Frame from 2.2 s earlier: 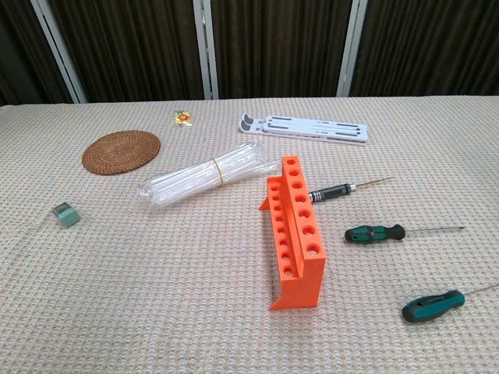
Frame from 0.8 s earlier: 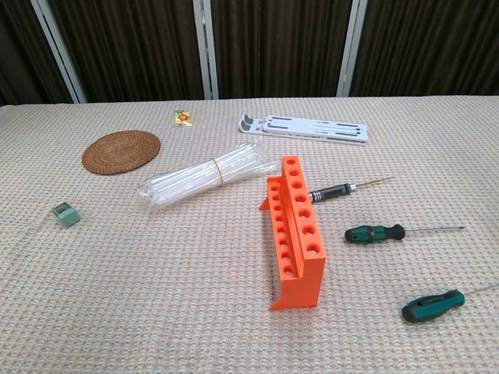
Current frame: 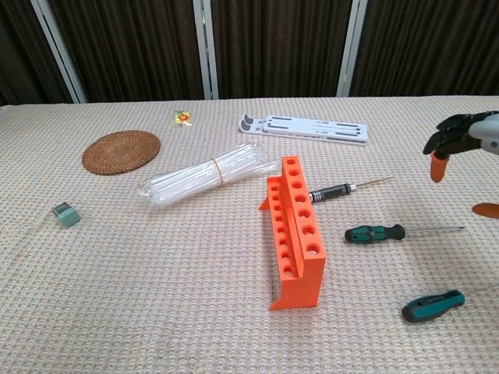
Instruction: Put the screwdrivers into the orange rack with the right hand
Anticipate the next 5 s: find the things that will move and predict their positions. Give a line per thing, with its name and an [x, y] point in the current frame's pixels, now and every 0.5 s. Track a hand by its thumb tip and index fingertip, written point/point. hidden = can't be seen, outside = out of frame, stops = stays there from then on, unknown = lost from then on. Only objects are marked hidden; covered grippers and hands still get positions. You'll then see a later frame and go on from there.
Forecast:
green and black screwdriver: [388, 233] [388, 233] [388, 233] [388, 233] [383, 230] [373, 223] [346, 190] [325, 142] [335, 96] [329, 87] [323, 101]
right robot hand: [474, 209]/[437, 180] [417, 223]/[386, 198] [389, 234]/[365, 215] [378, 241]/[359, 223] [374, 238]/[357, 222] [368, 229]/[351, 214] [344, 184]/[332, 158] [329, 126]/[324, 93] [344, 80]/[333, 55] [340, 70]/[330, 44] [333, 86]/[323, 60]

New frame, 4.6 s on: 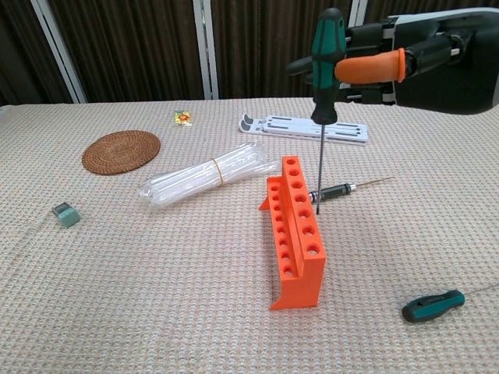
green and black screwdriver: [326, 87] [321, 106] [314, 113] [308, 119] [309, 131] [310, 176] [308, 205] [301, 212] [293, 215] [288, 218] [285, 218]
right robot hand: [338, 71]/[327, 45] [331, 92]/[322, 65] [323, 99]/[314, 72] [317, 104]/[308, 76] [317, 118]/[309, 86] [317, 169]/[308, 126] [314, 197]/[302, 152] [315, 207]/[285, 154] [341, 182]/[298, 133] [397, 199]/[356, 164] [443, 259]/[401, 231]

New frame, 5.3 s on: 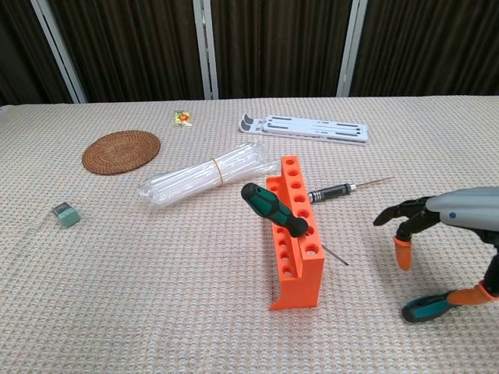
teal and black screwdriver: [441, 304] [441, 304] [441, 304] [441, 304] [433, 294] [403, 217] [362, 101] [337, 79] [322, 99] [315, 111] [314, 130]
right robot hand: [449, 298]/[405, 268] [442, 313]/[402, 285] [439, 323]/[402, 296] [438, 325]/[407, 301] [428, 313]/[403, 290] [402, 224]/[384, 203] [366, 88]/[358, 72] [341, 62]/[335, 46] [325, 85]/[321, 67] [317, 98]/[314, 79] [315, 118]/[313, 94]

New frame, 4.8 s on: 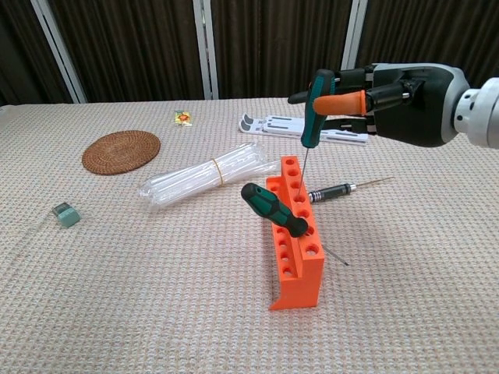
teal and black screwdriver: [315, 118] [313, 146] [305, 177] [303, 180] stops
black and silver precision screwdriver: [337, 191] [337, 191] [337, 191] [337, 191] [337, 191] [337, 191] [337, 191] [337, 191] [337, 191] [334, 185] [335, 168]
right robot hand: [316, 105]/[313, 86] [315, 136]/[313, 106] [307, 166]/[301, 134] [323, 149]/[305, 118] [347, 155]/[323, 130] [351, 175]/[325, 155] [337, 192]/[314, 178] [334, 200]/[317, 189] [335, 200]/[320, 189] [333, 193]/[322, 186] [334, 176]/[324, 167]

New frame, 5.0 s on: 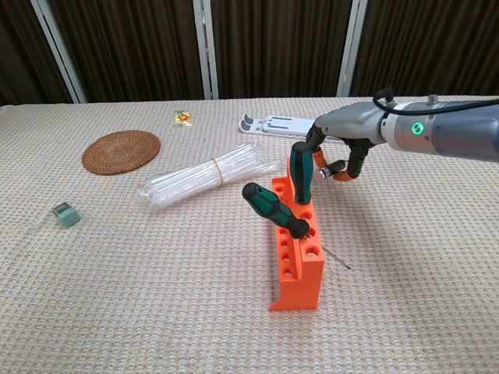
black and silver precision screwdriver: [335, 168] [334, 125] [316, 91] [306, 72] [312, 76] [311, 94] [299, 123] [300, 139] [301, 142] [295, 142] [292, 142]
right robot hand: [334, 176]/[324, 167] [333, 135]/[323, 125] [311, 96]/[304, 87] [300, 74]/[295, 65] [305, 78]/[300, 69] [305, 96]/[300, 86] [295, 124]/[290, 112] [294, 136]/[290, 126] [295, 140]/[290, 130] [296, 136]/[281, 120] [348, 122]/[323, 100]

